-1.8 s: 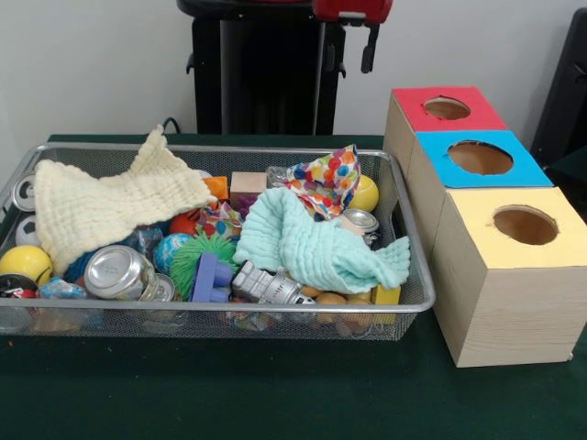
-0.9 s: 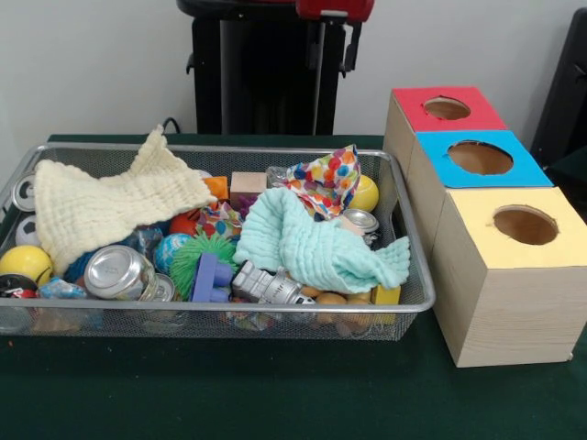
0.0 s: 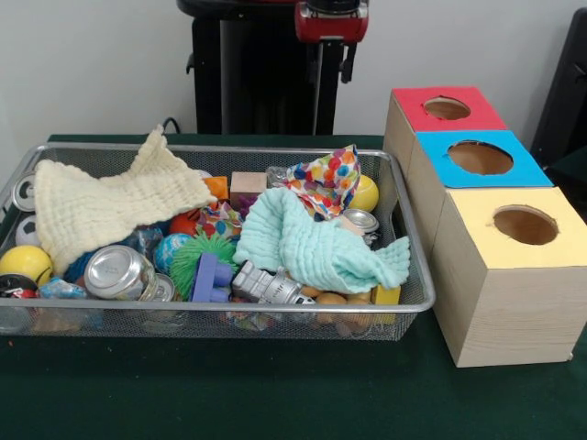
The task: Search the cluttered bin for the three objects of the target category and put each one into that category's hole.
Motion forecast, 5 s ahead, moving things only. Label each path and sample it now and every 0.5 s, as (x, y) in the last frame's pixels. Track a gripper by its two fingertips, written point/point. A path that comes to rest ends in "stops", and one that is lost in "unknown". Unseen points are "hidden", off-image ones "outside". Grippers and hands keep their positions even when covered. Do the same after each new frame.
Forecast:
gripper: (339, 81)/(313, 81) (347, 83)/(323, 84) (346, 96)/(322, 97) (344, 106)/(321, 107) (346, 110)/(323, 112) (351, 116)/(328, 119) (351, 126)/(328, 128) (350, 135)/(326, 137) (350, 153)/(327, 154) (351, 168)/(327, 169) (351, 172)/(327, 173)

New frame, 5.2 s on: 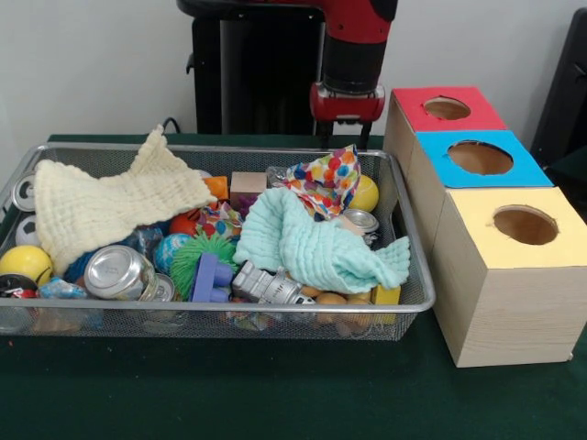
polka-dot crumpled paper: (325, 182) (325, 182) (325, 182) (325, 182) (325, 182) (325, 182) (325, 183) (325, 188) (326, 192) (325, 195) (320, 197)
gripper: (352, 159)/(327, 160) (354, 92)/(328, 92) (354, 90)/(326, 89) (349, 99)/(322, 99) (346, 110)/(318, 110) (348, 127)/(319, 126) (350, 149)/(320, 148) (348, 173)/(318, 172) (351, 187)/(322, 186) (351, 190)/(323, 189) (340, 191)/(335, 191)

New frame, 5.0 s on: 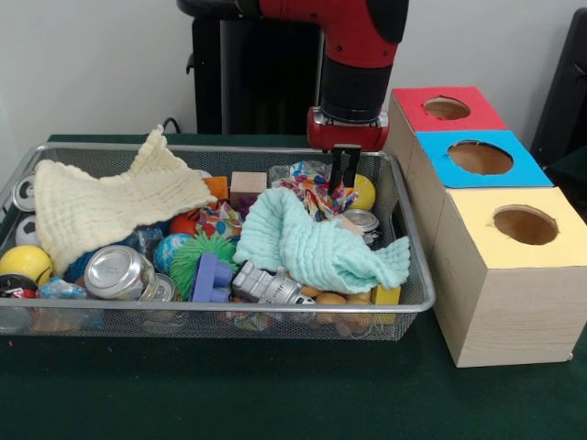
polka-dot crumpled paper: (320, 197) (321, 196) (318, 182) (322, 168) (333, 154) (356, 139) (374, 132) (395, 127) (415, 124) (432, 130) (452, 129)
gripper: (340, 191)/(335, 191) (340, 190)/(340, 190) (344, 173)/(344, 173) (349, 145)/(349, 145) (359, 133)/(359, 133) (383, 116)/(383, 116) (400, 108)/(400, 108) (422, 103)/(422, 103) (442, 103)/(442, 103) (462, 119)/(462, 119) (479, 120)/(479, 120)

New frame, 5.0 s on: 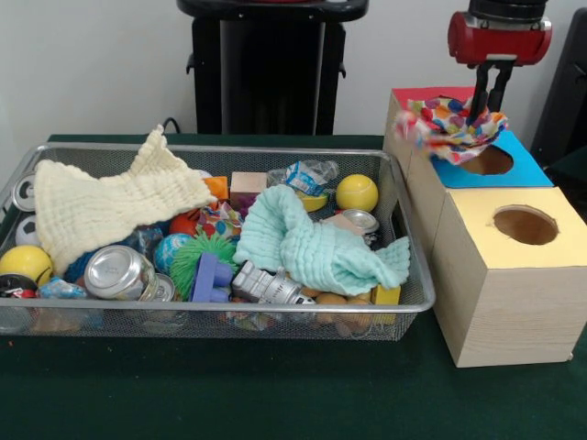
polka-dot crumpled paper: (452, 129) (465, 124) (496, 125) (503, 148) (482, 171) (471, 196) (479, 206) (517, 210) (505, 224) (475, 230) (493, 230)
gripper: (479, 120)/(479, 120) (495, 100)/(495, 100) (525, 94)/(525, 94) (542, 117)/(542, 117) (515, 140)/(515, 140) (502, 170)/(502, 170) (502, 182)/(502, 182) (553, 182)/(553, 182) (556, 197)/(556, 197) (500, 220)/(500, 220) (524, 244)/(524, 244)

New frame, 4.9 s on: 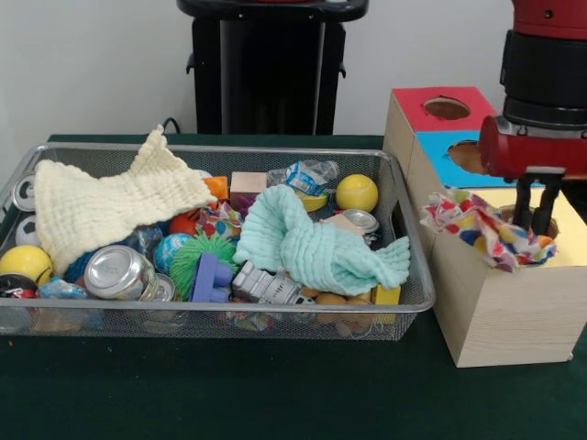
polka-dot crumpled paper: (488, 232) (539, 215) (532, 207) (509, 207) (510, 210) (514, 218) (517, 227) stops
gripper: (521, 242)/(521, 242) (561, 242)/(561, 242) (549, 228)/(549, 228) (530, 211)/(530, 211) (509, 244)/(509, 244) (511, 266)/(511, 266) (523, 288)/(523, 288) stops

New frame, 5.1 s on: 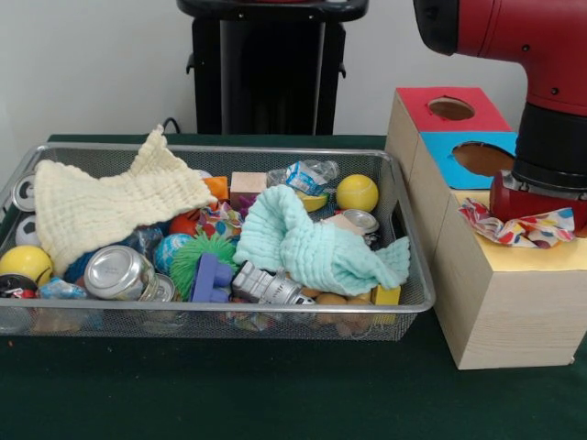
polka-dot crumpled paper: (519, 225) (518, 225) (516, 224) (517, 220) (518, 217) (519, 215) (518, 214) (517, 211) (518, 195) (519, 182) (519, 179)
wooden sorting box with three holes: (493, 227) (493, 227) (492, 226) (490, 226) (490, 225) (490, 225) (490, 225) (489, 224) (489, 216) (489, 210) (489, 209)
gripper: (522, 287)/(520, 286) (522, 286)/(520, 286) (520, 284)/(517, 283) (511, 274)/(500, 273) (514, 263)/(496, 260) (520, 257)/(495, 252) (528, 247)/(497, 242) (533, 232)/(500, 227) (534, 218)/(501, 213) (537, 202)/(504, 197) (537, 201)/(503, 196)

